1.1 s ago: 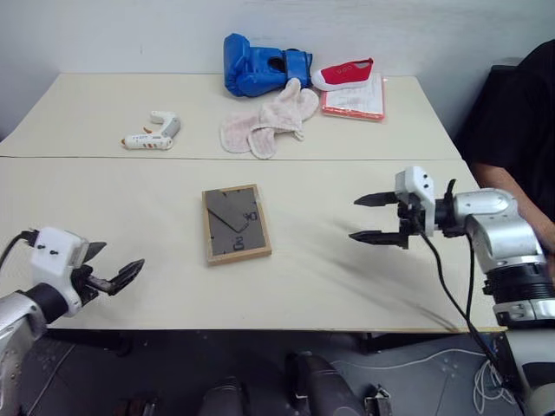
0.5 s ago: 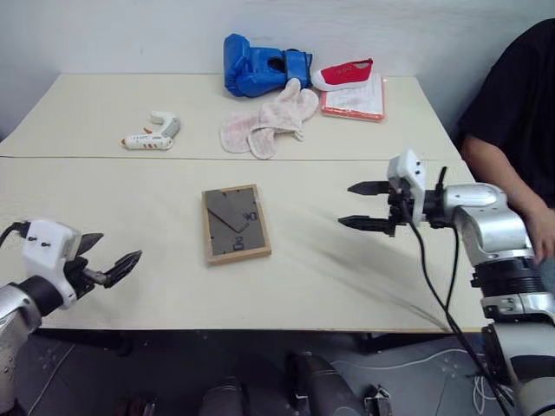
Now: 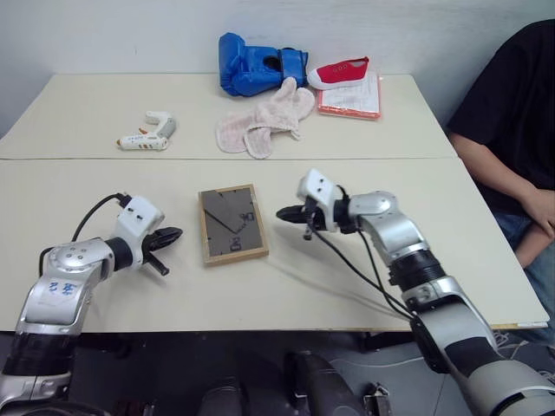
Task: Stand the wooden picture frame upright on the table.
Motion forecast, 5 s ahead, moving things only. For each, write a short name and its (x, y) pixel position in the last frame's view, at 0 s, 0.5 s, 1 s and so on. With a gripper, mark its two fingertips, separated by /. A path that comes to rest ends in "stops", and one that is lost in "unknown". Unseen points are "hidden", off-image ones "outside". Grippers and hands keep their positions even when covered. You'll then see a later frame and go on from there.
wooden picture frame: (236, 224) (237, 226) (238, 227) (239, 226) (243, 224) (246, 211) (259, 201) (258, 200) (259, 198) (262, 197) (265, 196)
left gripper: (182, 231)/(179, 230) (202, 231)/(197, 228) (206, 232)/(198, 231) (222, 233)/(213, 236) (242, 237)/(234, 242) (244, 233)/(240, 237) (258, 228)/(253, 231) (257, 227)/(252, 230) (257, 225)/(252, 228) (259, 223)/(254, 227) (261, 223)/(256, 226)
right gripper: (276, 215)/(277, 212) (269, 227)/(270, 224) (273, 230)/(274, 228) (274, 228)/(274, 226) (272, 229)/(273, 226) (275, 220)/(278, 210) (266, 201)/(282, 169) (240, 209)/(263, 172) (257, 215)/(276, 177) (274, 222)/(290, 183) (298, 212)/(308, 192)

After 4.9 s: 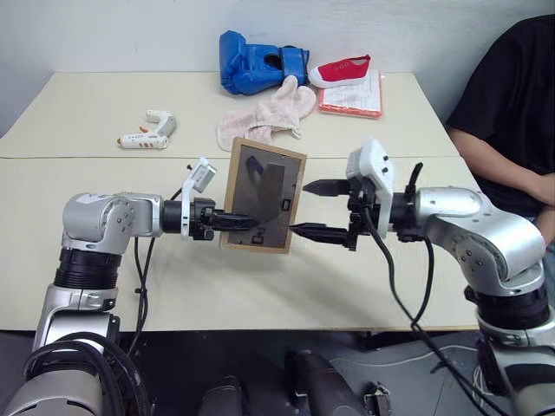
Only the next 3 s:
wooden picture frame: (264, 196) (270, 197) (269, 197) (266, 193) (278, 161) (274, 197) (280, 204)
left gripper: (260, 222)/(255, 225) (265, 224)/(259, 228) (251, 223)/(245, 223) (199, 219)/(183, 203) (202, 232)/(176, 200) (213, 228)/(186, 192) (213, 230)/(190, 194)
right gripper: (288, 227)/(302, 188) (319, 166)/(318, 198) (287, 164)/(289, 171) (281, 178)/(287, 179) (278, 203)/(290, 190) (275, 234)/(286, 222) (290, 253)/(301, 228)

